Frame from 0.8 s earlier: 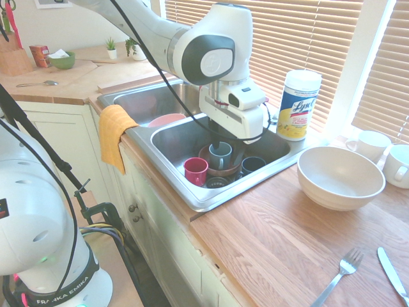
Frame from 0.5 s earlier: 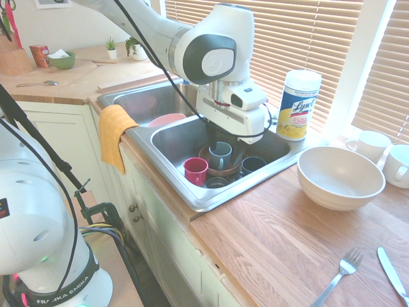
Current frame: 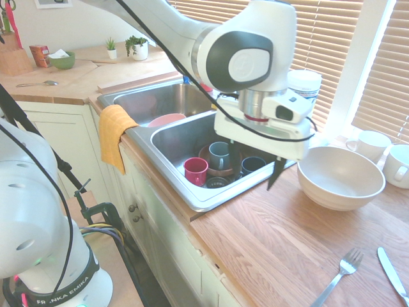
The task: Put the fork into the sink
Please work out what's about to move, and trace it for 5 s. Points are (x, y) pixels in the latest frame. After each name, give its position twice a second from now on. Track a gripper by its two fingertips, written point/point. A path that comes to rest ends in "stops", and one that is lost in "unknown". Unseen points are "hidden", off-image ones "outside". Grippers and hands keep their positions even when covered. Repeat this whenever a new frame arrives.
silver fork: (337, 278) (337, 278) (337, 278) (337, 278) (337, 279) (336, 281) (336, 282) (310, 218) (269, 147) (242, 136) (233, 153)
gripper: (272, 187)/(241, 174) (307, 239)/(276, 214) (335, 266)/(302, 234) (354, 289)/(317, 253) (352, 294)/(320, 264) (349, 290)/(328, 271) (342, 278)/(340, 276) (337, 228)/(337, 228) (262, 125)/(262, 125) (246, 134)/(246, 134) (238, 152)/(238, 152)

